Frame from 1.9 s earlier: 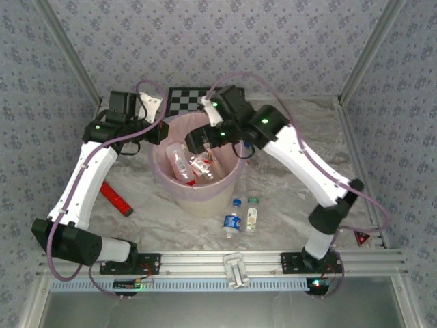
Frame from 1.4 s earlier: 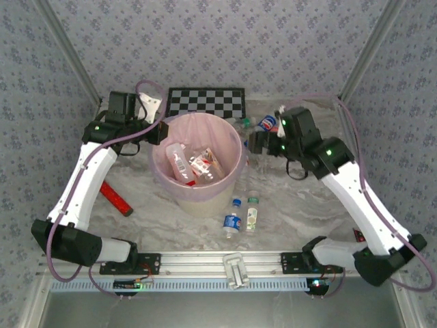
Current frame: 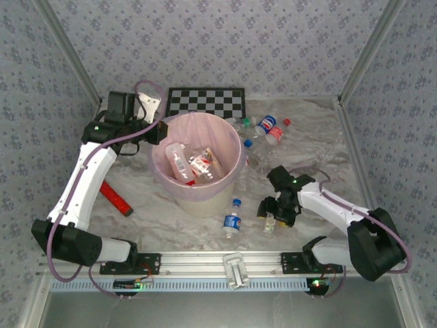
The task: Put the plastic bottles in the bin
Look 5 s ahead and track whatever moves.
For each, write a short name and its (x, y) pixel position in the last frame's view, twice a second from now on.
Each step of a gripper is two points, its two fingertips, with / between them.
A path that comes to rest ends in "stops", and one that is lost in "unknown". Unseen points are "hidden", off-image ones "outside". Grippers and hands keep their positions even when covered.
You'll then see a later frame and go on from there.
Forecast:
small green-capped bottle: (271, 215) (277, 213) (281, 180) (292, 123) (246, 137) (200, 151) (190, 158) (196, 169) stops
robot's right gripper: (262, 217)/(279, 223) (267, 216)/(281, 221) (272, 187)/(285, 191) (281, 130)/(294, 133) (203, 113)/(213, 110) (185, 160)/(196, 155) (182, 163)/(196, 157) (173, 162)/(196, 151) (207, 129)/(231, 120) (269, 129)/(293, 137) (269, 131)/(289, 142)

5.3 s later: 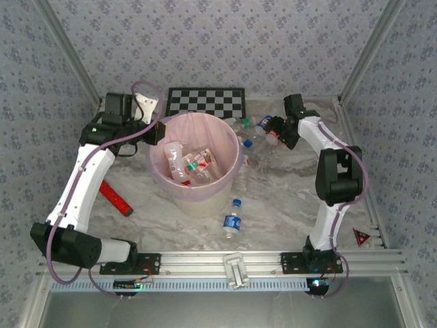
small green-capped bottle: (197, 171) (197, 171) (197, 171) (197, 171) (197, 171) (197, 172) (197, 173) (194, 177) (187, 183) (186, 183) (180, 184)
red-capped cola bottle: (269, 141) (272, 140) (284, 139) (280, 122) (226, 119) (198, 137) (202, 152) (201, 158) (197, 162) (196, 162) (189, 161)
robot's left gripper: (164, 130)/(165, 130) (164, 130)/(165, 130) (164, 130)/(165, 130) (164, 130)/(165, 130) (164, 130)/(165, 130) (164, 130)/(165, 131) (164, 131)/(165, 132) (164, 132)/(165, 132) (164, 132)/(165, 132) (164, 132)/(165, 132) (154, 134)/(155, 134)
robot's right gripper: (269, 131)/(284, 143) (270, 136)/(280, 145) (280, 138)/(289, 145) (287, 128)/(297, 133) (221, 115)/(230, 114) (198, 151)/(207, 148) (198, 158)/(215, 149) (192, 139)/(201, 134) (188, 147)/(196, 142) (217, 125)/(233, 120) (253, 150)/(275, 154)

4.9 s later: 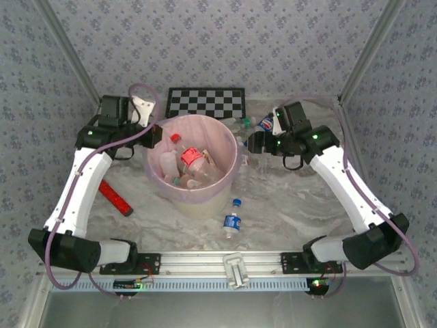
bin with pink liner: (193, 166) (185, 167) (182, 167) (183, 166) (191, 165) (197, 166) (199, 167) (200, 167) (200, 167) (200, 166) (195, 164)
small green-capped bottle: (186, 183) (178, 184) (175, 185) (176, 184) (184, 182) (188, 182) (190, 184) (191, 184) (192, 184) (192, 183) (189, 180)
red-capped cola bottle: (195, 161) (187, 162) (184, 163) (186, 161) (194, 160) (198, 161) (198, 163) (198, 164) (199, 164) (198, 164) (194, 161)
white-capped clear bottle with red and white label: (242, 166) (242, 166) (242, 166) (246, 161) (236, 134) (219, 124) (211, 148) (213, 153) (213, 153) (212, 153) (206, 148)
robot's left gripper: (160, 132)/(161, 133) (137, 141)/(138, 142) (135, 142)/(136, 143) (149, 134)/(150, 135) (163, 130)/(164, 130) (168, 131)/(168, 131) stops
robot's right gripper: (252, 144)/(274, 146) (241, 155)/(261, 158) (232, 160)/(250, 161) (238, 152)/(252, 153) (259, 108)/(272, 109) (195, 117)/(206, 112) (201, 144)/(212, 137) (197, 144)/(216, 132) (199, 138)/(209, 132) (200, 135)/(214, 128) (257, 134)/(281, 137)

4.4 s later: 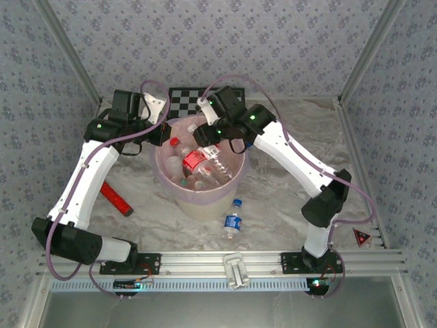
bin with pink liner: (200, 167) (196, 165) (192, 162) (188, 161) (188, 161) (191, 162) (202, 168) (217, 171) (218, 171) stops
small green-capped bottle: (193, 184) (190, 181) (187, 178) (185, 176) (185, 178) (187, 179) (196, 185) (208, 189) (210, 189) stops
red-capped cola bottle: (198, 164) (194, 162) (191, 159) (188, 157) (188, 158) (190, 159) (200, 165) (214, 168) (216, 168) stops
white-capped clear bottle with red and white label: (212, 153) (207, 149) (201, 145) (197, 142) (197, 142) (200, 144) (212, 151) (226, 155) (226, 156) (225, 156) (227, 151)
small Pepsi bottle: (233, 219) (233, 219) (232, 219) (232, 219) (234, 219) (250, 202) (273, 141) (237, 132) (240, 152) (240, 160) (245, 165)
robot's left gripper: (170, 132)/(170, 132) (169, 131)/(170, 132) (157, 130)/(157, 130) (152, 130)/(153, 131) (153, 131)/(153, 131) (154, 131)/(155, 131) (170, 134)/(171, 134) (186, 135)/(187, 135) (187, 134)/(188, 135) stops
robot's right gripper: (199, 137)/(210, 131) (257, 124)/(281, 125) (259, 188)/(275, 197) (238, 210)/(257, 220) (230, 212)/(246, 220) (246, 202)/(257, 207) (282, 125)/(295, 127) (227, 130)/(239, 123) (232, 149)/(244, 142) (227, 156)/(240, 149) (221, 142)/(239, 133)

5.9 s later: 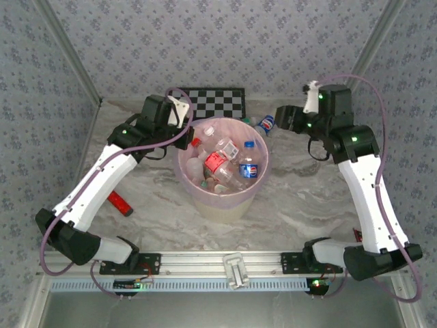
bin with pink liner: (223, 169) (199, 162) (179, 163) (181, 163) (189, 165) (209, 170) (223, 171) (227, 170) (229, 170) (233, 169) (237, 168)
small green-capped bottle: (214, 187) (197, 176) (178, 176) (179, 176) (186, 179) (203, 189) (214, 190) (218, 189) (220, 188) (224, 187) (227, 187)
red-capped cola bottle: (220, 165) (197, 159) (177, 160) (179, 159) (187, 162) (207, 168) (219, 168) (220, 165) (221, 164) (226, 162) (228, 161)
white-capped clear bottle with red and white label: (228, 149) (203, 141) (179, 140) (182, 141) (192, 143) (215, 150) (230, 152) (233, 152) (236, 152) (239, 151) (241, 151)
small Pepsi bottle: (249, 165) (225, 152) (203, 148) (206, 149) (215, 154) (236, 165) (250, 169) (253, 169) (257, 169) (260, 167) (263, 167)
tall Pepsi bottle: (263, 128) (263, 128) (263, 128) (262, 127) (269, 126) (288, 115) (275, 116) (248, 158) (242, 166) (247, 161) (249, 160)
robot's left gripper: (191, 133)/(192, 133) (162, 132)/(162, 132) (138, 137)/(139, 137) (143, 136)/(143, 136) (151, 136)/(152, 136) (180, 136)/(180, 136) (196, 133)/(197, 133) (199, 131)/(199, 132) (200, 130)/(201, 130) (205, 129)/(206, 129) (210, 128)/(210, 128)
robot's right gripper: (278, 114)/(295, 116) (287, 112)/(300, 123) (275, 105)/(287, 122) (270, 107)/(280, 120) (277, 113)/(285, 122) (311, 78)/(322, 86) (268, 80)/(279, 79) (230, 134)/(239, 128) (227, 139)/(237, 133) (227, 132)/(249, 121) (238, 133)/(252, 127)

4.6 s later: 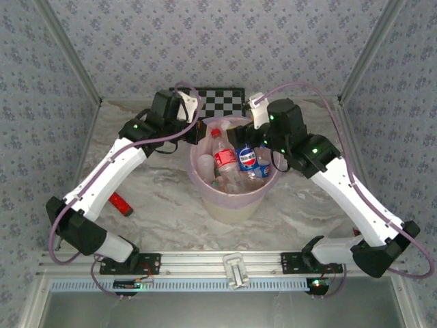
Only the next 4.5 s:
bin with pink liner: (234, 169) (238, 167) (238, 167) (240, 167) (257, 169) (281, 169) stops
small green-capped bottle: (225, 187) (228, 187) (229, 187) (230, 186) (245, 187) (264, 187) stops
red-capped cola bottle: (227, 161) (229, 161) (229, 161) (231, 160) (249, 160) (271, 161) stops
white-capped clear bottle with red and white label: (240, 150) (241, 152) (241, 152) (244, 151) (261, 153) (285, 154) stops
small Pepsi bottle: (261, 167) (264, 167) (264, 167) (267, 167) (285, 170) (308, 175) stops
tall Pepsi bottle: (248, 160) (249, 160) (251, 156) (254, 158) (272, 159) (295, 163) stops
blue-labelled water bottle: hidden hidden hidden hidden (218, 146) (218, 146) (218, 146) (218, 146) (220, 147) (207, 144)
robot's left gripper: (205, 129)/(206, 129) (210, 128)/(210, 128) (210, 128)/(210, 128) (213, 127)/(213, 127) (232, 126)/(233, 126) (257, 121)/(267, 126) (202, 100)/(223, 111) (198, 143)/(214, 152) (206, 143)/(218, 154) (198, 150)/(205, 156)
robot's right gripper: (230, 129)/(252, 118) (237, 132)/(249, 127) (240, 129)/(252, 125) (249, 131)/(269, 126) (288, 121)/(315, 126) (311, 127)/(331, 142) (311, 125)/(330, 140) (314, 127)/(333, 142) (315, 131)/(334, 145) (316, 121)/(335, 135)

